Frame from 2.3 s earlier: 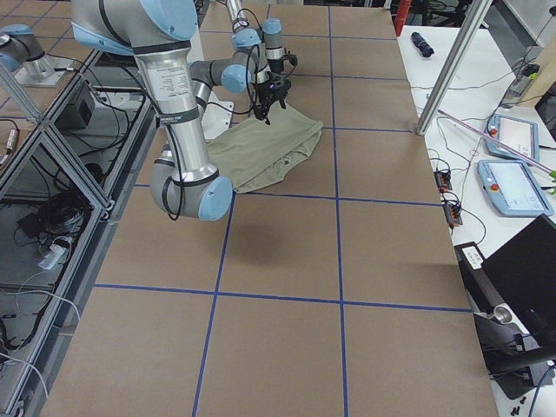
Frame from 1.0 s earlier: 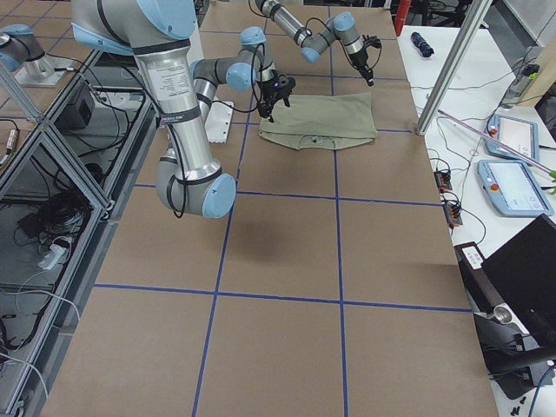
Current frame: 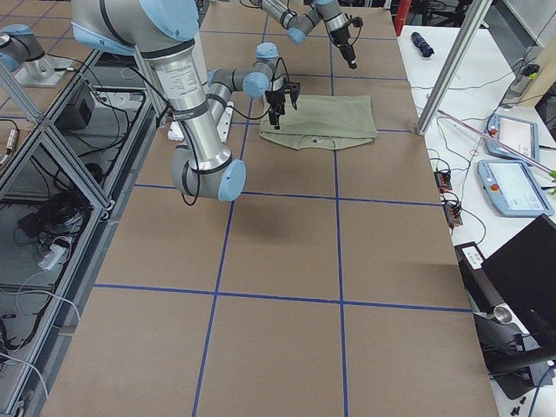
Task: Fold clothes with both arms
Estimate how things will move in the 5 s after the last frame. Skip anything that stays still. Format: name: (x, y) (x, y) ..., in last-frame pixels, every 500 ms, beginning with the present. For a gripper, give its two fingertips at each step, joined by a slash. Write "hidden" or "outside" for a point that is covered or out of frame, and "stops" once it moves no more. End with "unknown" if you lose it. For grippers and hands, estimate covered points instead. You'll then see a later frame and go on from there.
robot's left gripper: (352, 69)/(355, 70) (351, 68)/(354, 69) (351, 68)/(354, 69) (350, 68)/(353, 69) (350, 68)/(353, 69) (350, 66)/(352, 67) (348, 64)/(351, 65) (347, 64)/(350, 64) (347, 63)/(349, 64) stops
robot's right gripper: (283, 116)/(278, 129) (280, 121)/(281, 134) (278, 125)/(281, 136) (274, 126)/(277, 136) (272, 128)/(275, 138) (272, 135)/(276, 145) (269, 146)/(273, 158) (268, 147)/(273, 157) (284, 127)/(288, 136) (301, 127)/(305, 136) (304, 132)/(309, 141)

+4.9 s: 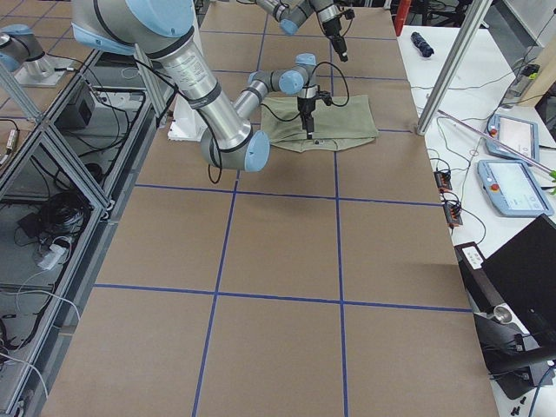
robot's right gripper: (304, 131)/(309, 140) (305, 138)/(309, 147) (307, 148)/(314, 158) (313, 134)/(318, 144) (300, 123)/(295, 135) (283, 124)/(271, 136) (281, 126)/(268, 138) (282, 131)/(269, 142) (281, 132)/(268, 143) (278, 133)/(266, 143) (276, 134)/(265, 144)

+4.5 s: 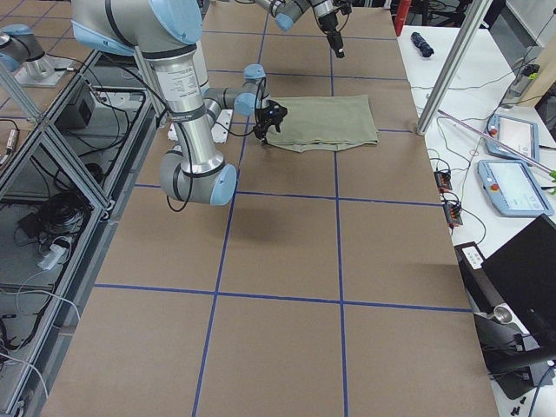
robot's left gripper: (339, 58)/(342, 59) (339, 58)/(342, 59) (339, 58)/(342, 58) (337, 56)/(340, 56) (337, 56)/(340, 56) (336, 56)/(339, 56) (312, 69)/(316, 68) (268, 87)/(272, 89) (252, 96)/(256, 98) stops
robot's right gripper: (278, 133)/(266, 143) (276, 134)/(265, 144) (274, 138)/(266, 145) (271, 141)/(267, 145) (269, 140)/(268, 141) (269, 136)/(268, 137) (262, 133)/(262, 134) (258, 133)/(257, 134) stops

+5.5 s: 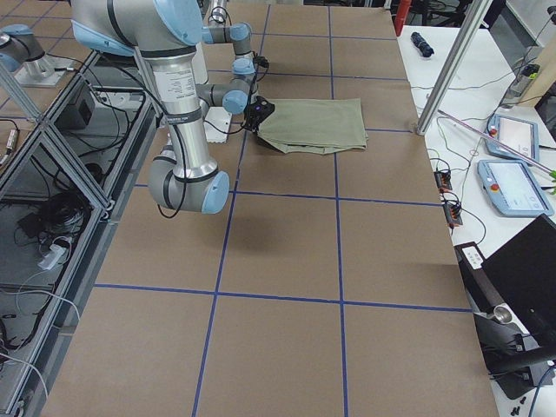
robot's left gripper: (252, 102)/(254, 103) (255, 101)/(255, 101) (253, 90)/(253, 90) (252, 74)/(252, 74) (283, 75)/(283, 75) (312, 80)/(313, 80) (325, 85)/(325, 85) (347, 86)/(351, 88) (357, 77)/(361, 80) (360, 52)/(361, 56) (362, 13)/(359, 20)
robot's right gripper: (257, 134)/(256, 134) (257, 134)/(256, 135) (250, 131)/(249, 132) (253, 118)/(252, 119) (292, 117)/(291, 118) (317, 120)/(316, 121) (328, 128)/(327, 129) (350, 140)/(343, 148) (368, 148)/(358, 164) (380, 173)/(373, 193) (383, 211)/(382, 237)

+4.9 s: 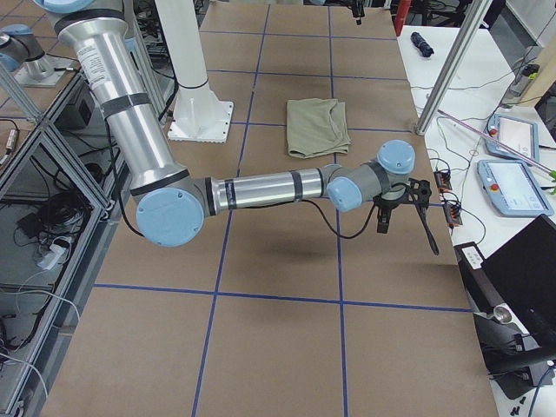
robot's left gripper: (362, 18)/(359, 25) outside outside outside/(336, 2) outside/(335, 3) outside/(335, 3) outside/(334, 3) outside stops
robot's right gripper: (384, 206)/(382, 231) (379, 239)/(381, 268) (369, 247)/(370, 277) (365, 243)/(367, 271) (360, 243)/(363, 271) (354, 242)/(358, 269) (352, 242)/(355, 269) (352, 241)/(356, 268) (352, 240)/(356, 267) (352, 237)/(357, 263) (353, 233)/(358, 260)

